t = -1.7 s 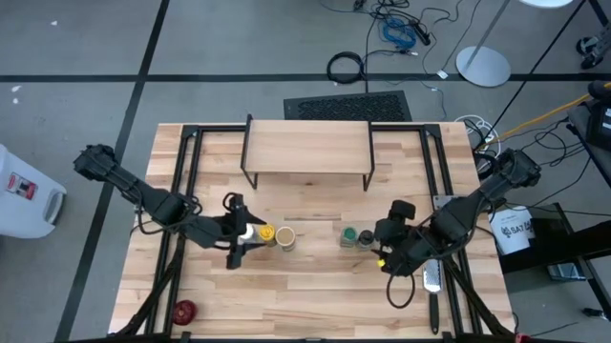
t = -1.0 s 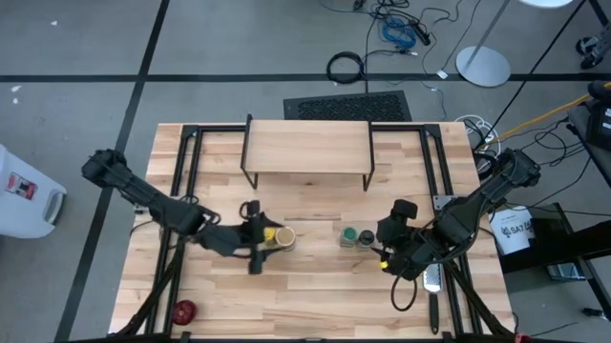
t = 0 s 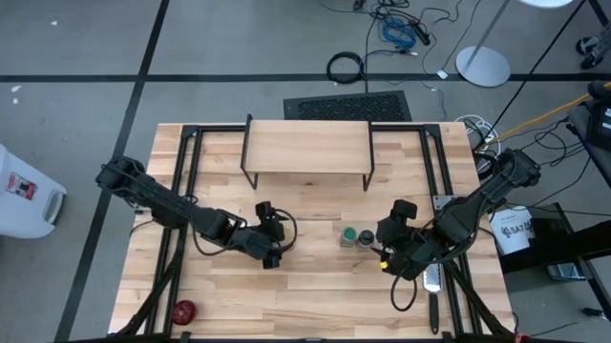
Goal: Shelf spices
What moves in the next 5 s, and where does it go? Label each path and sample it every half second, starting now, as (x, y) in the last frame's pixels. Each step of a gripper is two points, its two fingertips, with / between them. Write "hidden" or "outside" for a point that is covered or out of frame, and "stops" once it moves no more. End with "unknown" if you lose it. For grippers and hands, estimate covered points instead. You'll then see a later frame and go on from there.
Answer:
robot's left gripper: (289, 220)/(292, 245) (287, 222)/(289, 247) (287, 222)/(287, 246) (287, 221)/(287, 246) (296, 224)/(298, 252) (292, 224)/(294, 252) (291, 227)/(291, 255) (290, 227)/(291, 255) (288, 230)/(289, 258) stops
robot's right gripper: (374, 247)/(379, 223) (373, 247)/(379, 223) (373, 246)/(379, 223) (373, 247)/(379, 223) (379, 251)/(386, 228) (389, 256)/(396, 232) (388, 256)/(393, 234) (382, 254)/(387, 232) (377, 249)/(382, 228) stops

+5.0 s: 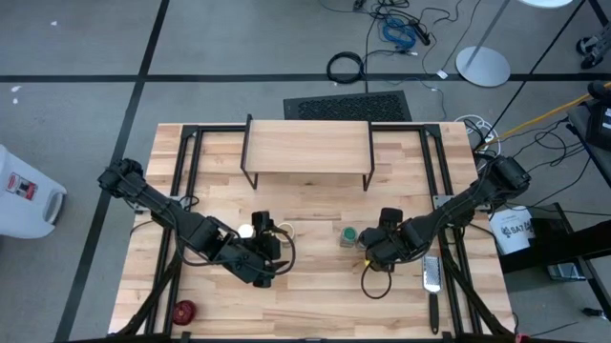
clear spice jar: hidden hidden hidden hidden hidden (348, 245) (342, 248) (335, 248) stops
robot's left gripper: (287, 233)/(288, 261) (287, 233)/(288, 261) (287, 233)/(288, 261) (291, 228)/(293, 256) (295, 228)/(299, 256) (309, 239)/(311, 268) (324, 242)/(326, 270) (327, 239)/(330, 266) (329, 236)/(332, 263) (330, 239)/(332, 260) (332, 240)/(333, 258)
robot's right gripper: (376, 249)/(379, 229) (377, 249)/(379, 235) (376, 250)/(378, 239) (378, 250)/(380, 239) (367, 253)/(369, 242) (355, 249)/(357, 237) (343, 252)/(344, 240) (336, 252)/(337, 240) stops

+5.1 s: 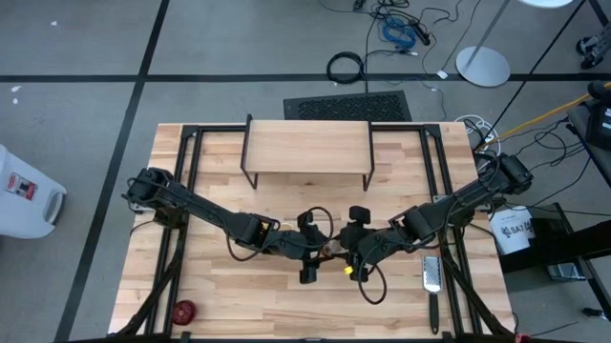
robot's left gripper: (332, 241)/(333, 257) (332, 242)/(333, 256) (329, 242)/(330, 257) (336, 241)/(336, 257) (339, 238)/(340, 256) (339, 243)/(339, 261) (339, 243)/(339, 261) (339, 243)/(339, 261) (338, 245)/(339, 264) (334, 247)/(335, 276) (318, 258)/(320, 281)
robot's right gripper: (333, 253)/(334, 241) (333, 253)/(334, 240) (331, 250)/(333, 225) (342, 254)/(344, 226) (338, 258)/(339, 229) (339, 264)/(338, 234) (329, 265)/(328, 236) (329, 262)/(328, 238) (329, 260)/(328, 244) (330, 260)/(328, 244) (334, 256)/(332, 241)

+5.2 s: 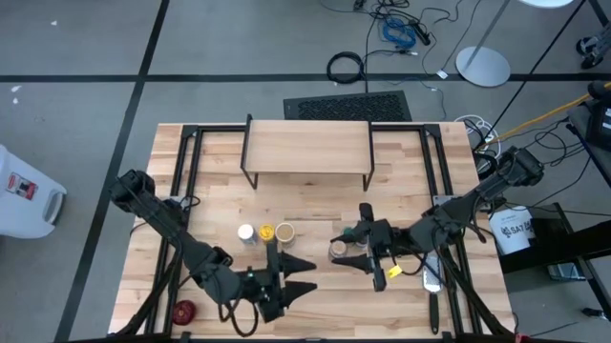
robot's left gripper: (317, 268)/(317, 286) (322, 269)/(322, 283) (326, 265)/(325, 280) (329, 253)/(330, 270) (332, 253)/(332, 269) (335, 248)/(334, 265) (336, 252)/(335, 268) (337, 253)/(336, 267) (337, 251)/(336, 266) stops

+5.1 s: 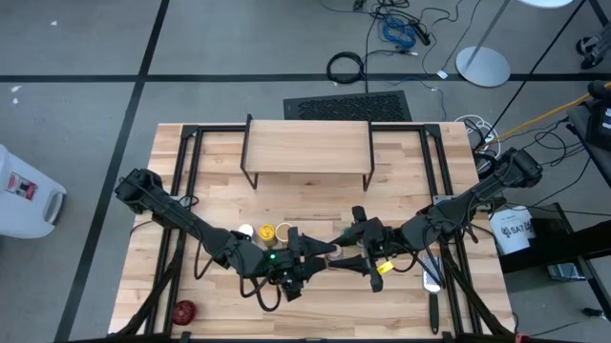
robot's left gripper: (336, 250)/(335, 262) (335, 252)/(335, 265) (333, 246)/(335, 267) (332, 242)/(336, 270) (333, 243)/(335, 272) (332, 243)/(335, 274) (333, 246)/(335, 277) (333, 235)/(338, 265) (334, 238)/(338, 268) (337, 245)/(338, 271) (338, 246)/(338, 268)

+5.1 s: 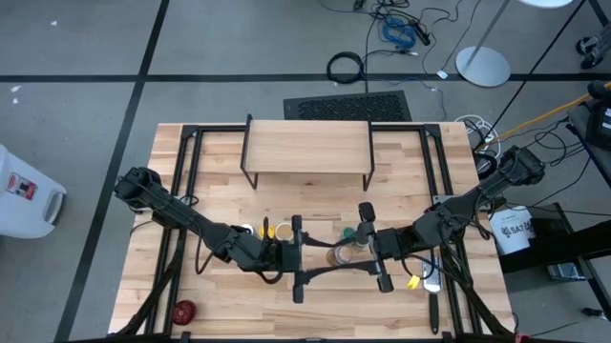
clear spice jar: (339, 255) (339, 255) (339, 255) (338, 254) (339, 254) (339, 254) (339, 256) (338, 258) (332, 246) (322, 243) (324, 243)
robot's left gripper: (338, 248)/(338, 266) (338, 248)/(338, 265) (338, 242)/(339, 270) (339, 241)/(340, 267) (339, 247)/(340, 265) (340, 246)/(340, 265) (340, 248)/(340, 267) (339, 250)/(338, 269) (332, 238)/(333, 256) (321, 235)/(321, 252) (321, 235)/(322, 252)
robot's right gripper: (337, 265)/(333, 248) (337, 265)/(333, 248) (336, 263)/(333, 247) (336, 263)/(333, 247) (336, 263)/(333, 246) (337, 266)/(332, 245) (337, 267)/(332, 239) (345, 267)/(340, 239) (354, 262)/(351, 234) (345, 262)/(344, 235) (338, 261)/(337, 234)

